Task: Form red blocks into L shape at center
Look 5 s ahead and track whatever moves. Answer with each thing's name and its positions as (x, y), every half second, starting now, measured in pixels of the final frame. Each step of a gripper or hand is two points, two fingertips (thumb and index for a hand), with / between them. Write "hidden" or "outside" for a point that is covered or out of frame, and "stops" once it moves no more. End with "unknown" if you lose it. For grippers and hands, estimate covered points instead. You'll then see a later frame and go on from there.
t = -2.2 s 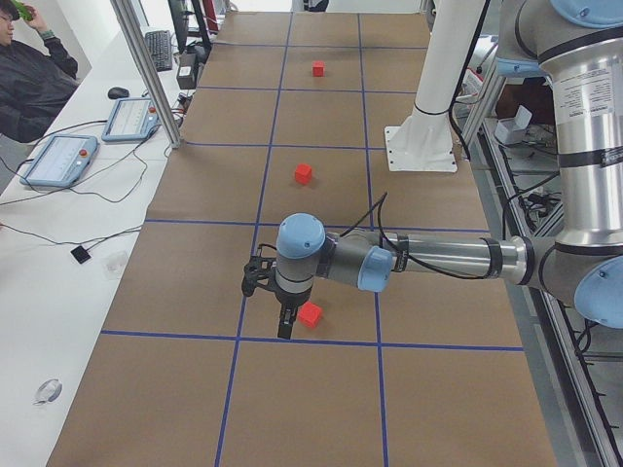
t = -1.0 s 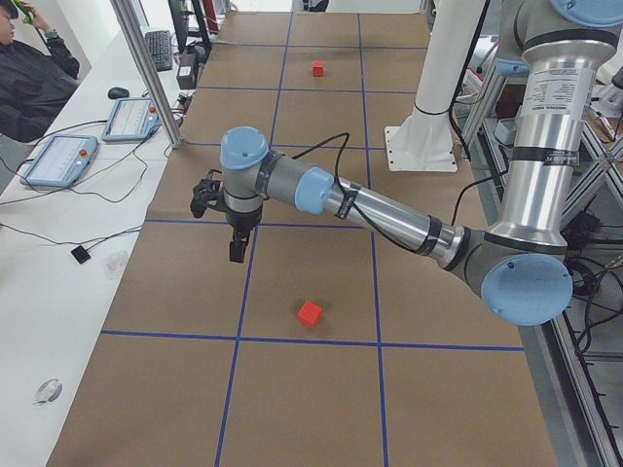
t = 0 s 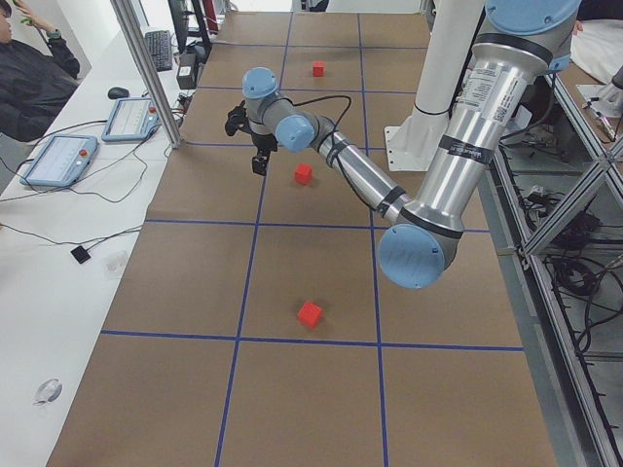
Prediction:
red cube: (303, 174) (303, 174) (303, 174) (303, 174) (303, 174) (303, 174) (300, 168) (297, 160) (293, 152) (288, 147) (283, 142)
human hand: (22, 20)/(16, 3) (23, 21)/(16, 3) (23, 21)/(16, 4) (23, 22)/(16, 5) (22, 23)/(16, 7) (22, 23)/(16, 8) (25, 29)/(20, 17) (28, 38)/(24, 29) (32, 45)/(29, 40) (38, 49)/(39, 49) (43, 53)/(47, 57)
robot's left gripper: (263, 174)/(274, 152) (280, 168)/(290, 150) (294, 170)/(302, 153) (295, 175)/(302, 159) (296, 178)/(304, 162) (300, 180)/(308, 165) (301, 179)/(307, 168) (297, 172)/(301, 163) (292, 152)/(293, 143) (288, 143)/(288, 134) (285, 147)/(286, 138)

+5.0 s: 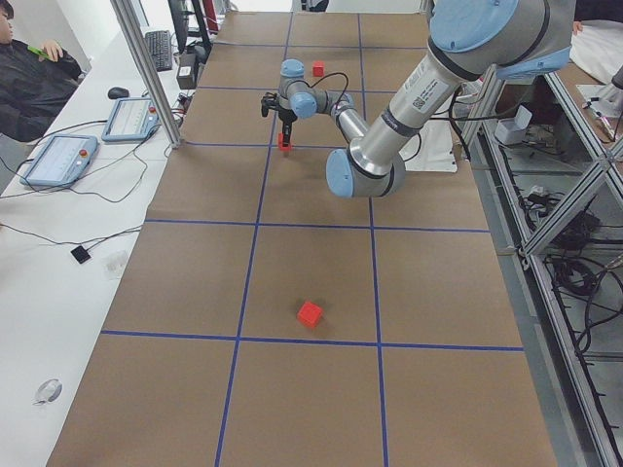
human hand: (43, 54)/(48, 57) (35, 49)/(31, 42) (29, 42)/(22, 29) (27, 29)/(30, 20) (30, 23)/(35, 15) (35, 19)/(38, 12) (40, 16)/(42, 8) (40, 15)/(41, 6) (37, 15)/(38, 6) stops
robot's left gripper: (285, 146)/(286, 138) (284, 145)/(285, 137) (283, 144)/(284, 135) (283, 144)/(284, 136) (283, 143)/(284, 128) (274, 129)/(276, 113) (257, 153)/(262, 137) (252, 168)/(258, 151) stops
robot's right gripper: (305, 10)/(306, 2) (305, 10)/(306, 2) (305, 10)/(306, 2) (305, 10)/(306, 2) (304, 9)/(304, 2) (300, 7)/outside (300, 13)/(298, 6) (306, 26)/(306, 20) (314, 41)/(316, 35) (321, 55)/(321, 47) (325, 62)/(325, 53)

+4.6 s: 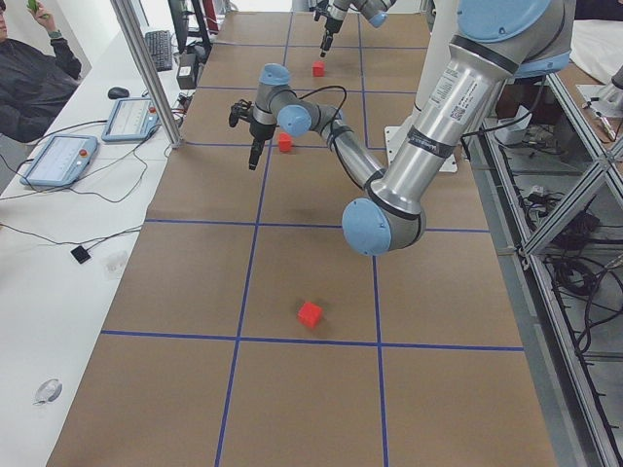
red cube: (318, 69) (318, 69) (318, 69) (318, 69) (318, 69) (318, 69) (315, 67) (312, 65) (311, 79) (310, 97) (309, 116)
robot's left gripper: (252, 169)/(257, 152) (252, 171)/(258, 155) (251, 175)/(257, 158) (251, 177)/(257, 160) (251, 178)/(257, 162) (252, 179)/(257, 162) (251, 179)/(257, 162) (250, 179)/(256, 161) (252, 187)/(259, 169) (247, 199)/(256, 180) (245, 204)/(253, 185)
robot's right gripper: (322, 56)/(322, 49) (325, 63)/(325, 53) (323, 69)/(323, 59) (323, 71)/(323, 61) (323, 73)/(322, 62) (321, 74)/(321, 65) (321, 73)/(321, 66) (317, 69)/(317, 63) (302, 73)/(301, 69) (302, 95)/(301, 89) (314, 121)/(311, 113)

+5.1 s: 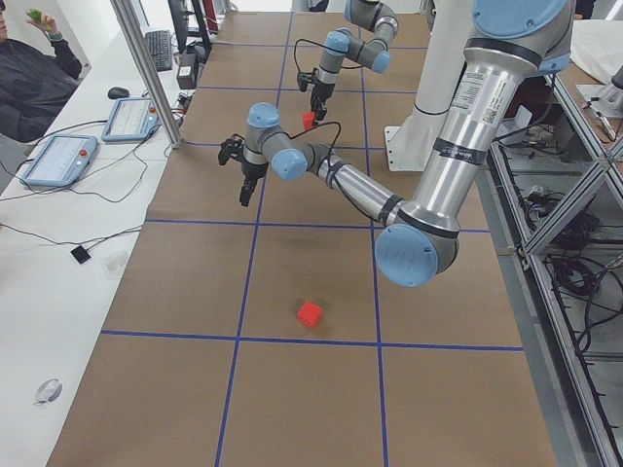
red cube: (309, 121) (307, 126) (305, 132) (302, 134) (300, 135) (297, 136) stops
robot's right gripper: (314, 126)/(311, 118) (310, 138)/(309, 131) (308, 140)/(308, 132) (306, 140)/(306, 132) (304, 141)/(303, 133) (301, 143)/(300, 135) stops

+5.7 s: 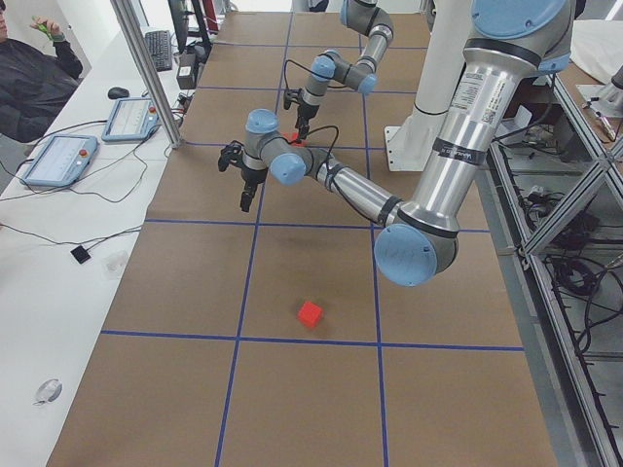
human hand: (38, 26)/(34, 18) (39, 26)/(37, 18) (37, 25)/(37, 17) (34, 21)/(34, 11) stops
robot's left gripper: (245, 211)/(253, 191) (245, 211)/(253, 191) (244, 211)/(253, 192) (254, 236)/(264, 215) (295, 279)/(307, 255) (309, 313)/(325, 289) (307, 324)/(321, 298) (298, 322)/(312, 297) stops
robot's right gripper: (297, 143)/(297, 129) (297, 142)/(296, 128) (292, 135)/(292, 122) (284, 109)/(284, 97) (283, 99)/(282, 86) stops

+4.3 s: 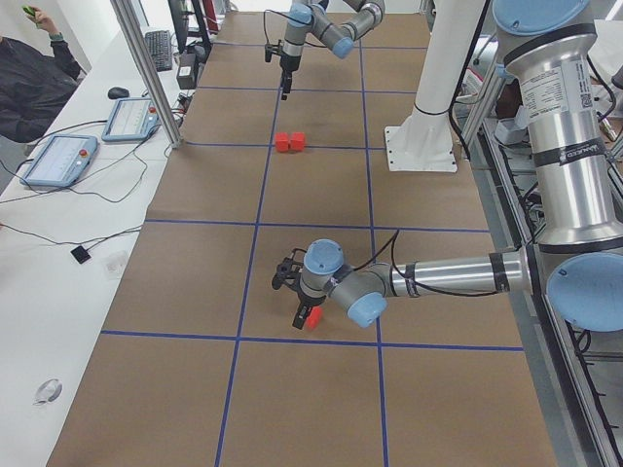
red cube: (310, 314) (310, 314) (310, 314) (310, 314) (307, 305) (300, 281) (293, 257) (283, 222) (273, 186) (266, 154) (272, 148)
robot's left gripper: (299, 322)/(312, 297) (301, 323)/(313, 297) (301, 323)/(314, 298) (304, 326)/(317, 301) (306, 328)/(318, 303) (311, 309)/(317, 294) (299, 265)/(299, 249) (267, 212)/(263, 198) (262, 170)/(255, 161) (273, 157)/(263, 152) (278, 149)/(265, 147)

